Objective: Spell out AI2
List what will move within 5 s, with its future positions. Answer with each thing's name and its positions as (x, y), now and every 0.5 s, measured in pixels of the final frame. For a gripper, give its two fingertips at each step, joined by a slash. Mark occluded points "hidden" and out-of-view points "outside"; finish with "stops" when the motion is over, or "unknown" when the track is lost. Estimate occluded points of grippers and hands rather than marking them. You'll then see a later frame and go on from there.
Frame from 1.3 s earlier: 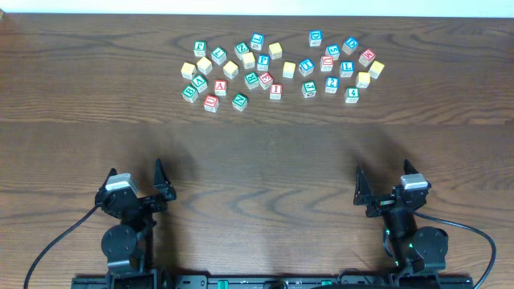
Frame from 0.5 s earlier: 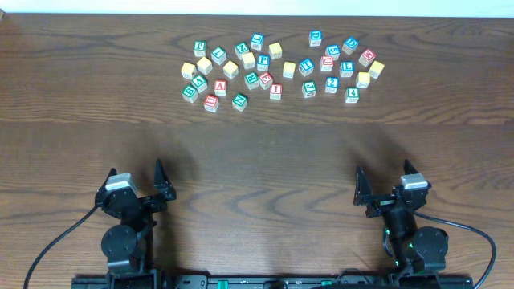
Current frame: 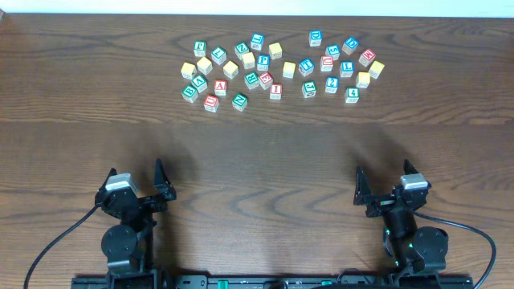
robot's left gripper: (118, 169)/(159, 161) (117, 169)/(159, 161) (118, 169)/(159, 161) (118, 169)/(159, 161) (118, 169)/(159, 161) (118, 169)/(159, 161) (119, 170)/(160, 162) (109, 137)/(153, 130) (119, 97)/(162, 93) stops
robot's right gripper: (359, 167)/(402, 161) (359, 167)/(402, 160) (359, 167)/(402, 161) (359, 167)/(402, 161) (359, 167)/(402, 161) (359, 167)/(402, 161) (359, 167)/(402, 161) (359, 167)/(402, 161) (359, 167)/(402, 161) (361, 166)/(404, 160) (369, 156)/(414, 152)

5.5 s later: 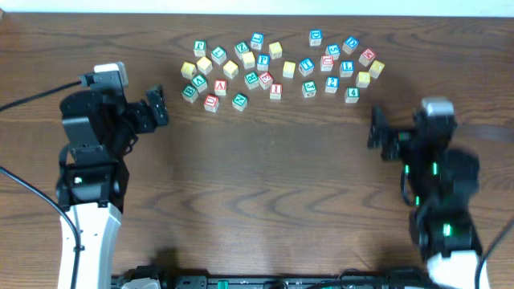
robot's left gripper: (116, 88)/(160, 84) (123, 47)/(167, 44) (171, 47)/(210, 50) (191, 59)/(216, 57) (209, 70)/(228, 69) (210, 75)/(228, 74) (211, 80)/(229, 79) (214, 81)/(229, 81) (220, 83)/(230, 82) (219, 82)/(228, 82) (222, 78)/(233, 78)
robot's right gripper: (373, 102)/(421, 99) (364, 47)/(411, 42) (347, 58)/(388, 53) (346, 67)/(386, 63) (346, 71)/(385, 68) stops

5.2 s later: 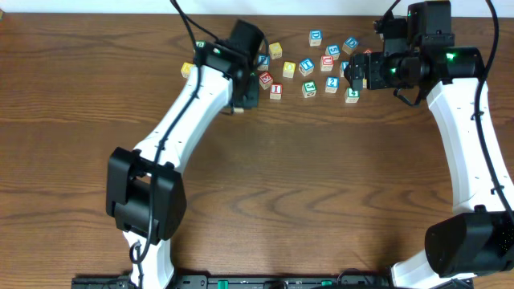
robot's left gripper: (235, 96)/(245, 97) (254, 114)/(264, 115) (253, 120)/(262, 121) (252, 125)/(263, 125) (251, 125)/(263, 125) (252, 125)/(263, 126) (252, 125)/(265, 126) (248, 124)/(269, 126) (240, 103)/(266, 105) (180, 83)/(211, 79) (157, 82)/(188, 76)
robot's right gripper: (346, 72)/(385, 69) (346, 72)/(385, 68) (346, 72)/(385, 68) (346, 72)/(385, 68) (346, 72)/(385, 68) (346, 73)/(385, 69) (346, 73)/(385, 69) (346, 73)/(385, 69) (346, 73)/(385, 69) (343, 74)/(383, 71) (308, 56)/(343, 54)

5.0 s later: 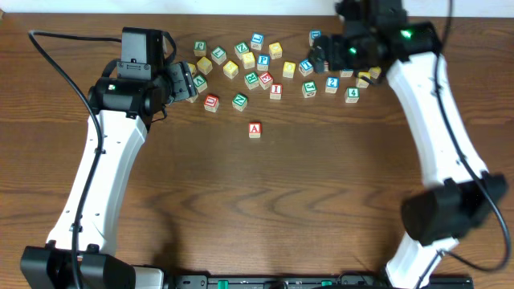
red letter I block: (275, 92) (275, 92) (275, 92) (275, 92) (275, 92) (275, 92) (278, 92) (281, 101) (274, 115) (268, 126) (270, 128)
robot's right gripper: (308, 56)/(343, 54) (283, 52)/(312, 52) (269, 71)/(293, 71) (264, 81)/(286, 80) (270, 85)/(285, 84) (272, 88)/(284, 88) (275, 89)/(282, 89) (277, 97)/(285, 97) (263, 124)/(270, 123) (265, 125)/(273, 124) (266, 126)/(275, 126)

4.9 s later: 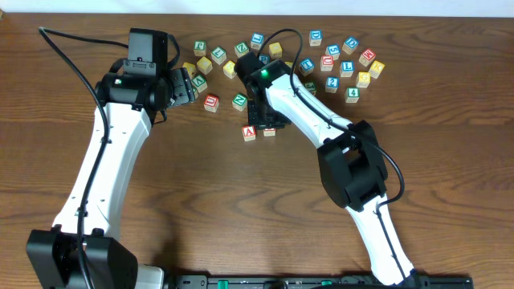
blue number 2 block: (332, 85) (332, 85) (332, 85) (332, 85) (332, 85) (332, 85) (332, 85) (331, 85) (331, 85) (330, 87) (316, 103)
robot's right gripper: (266, 126)/(275, 125) (266, 125)/(279, 125) (265, 104)/(287, 102) (317, 55)/(343, 57) (321, 74)/(343, 79) (322, 72)/(343, 76) (322, 78)/(341, 81) (327, 80)/(338, 81) (330, 82)/(336, 82) (335, 71)/(341, 72) (311, 103)/(317, 103)

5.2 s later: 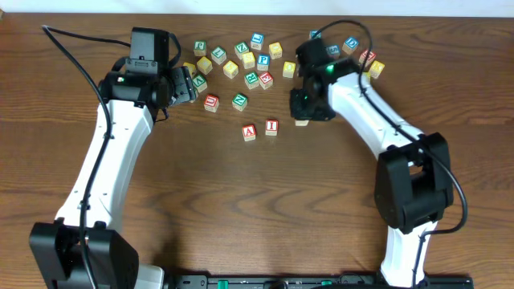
robot's left gripper: (156, 89)/(186, 83) (156, 90)/(187, 84) (158, 92)/(188, 85) (162, 94)/(192, 88) (167, 96)/(196, 89) (169, 100)/(197, 94) (213, 121)/(219, 120) (231, 127)/(233, 127) (236, 134)/(237, 134) (248, 134)/(249, 134) (251, 130)/(252, 131)
robot's right gripper: (300, 114)/(306, 114) (298, 118)/(306, 118) (293, 121)/(307, 122) (294, 123)/(307, 124) (294, 123)/(307, 124) (297, 116)/(314, 118) (318, 123)/(335, 126) (316, 128)/(335, 132) stops

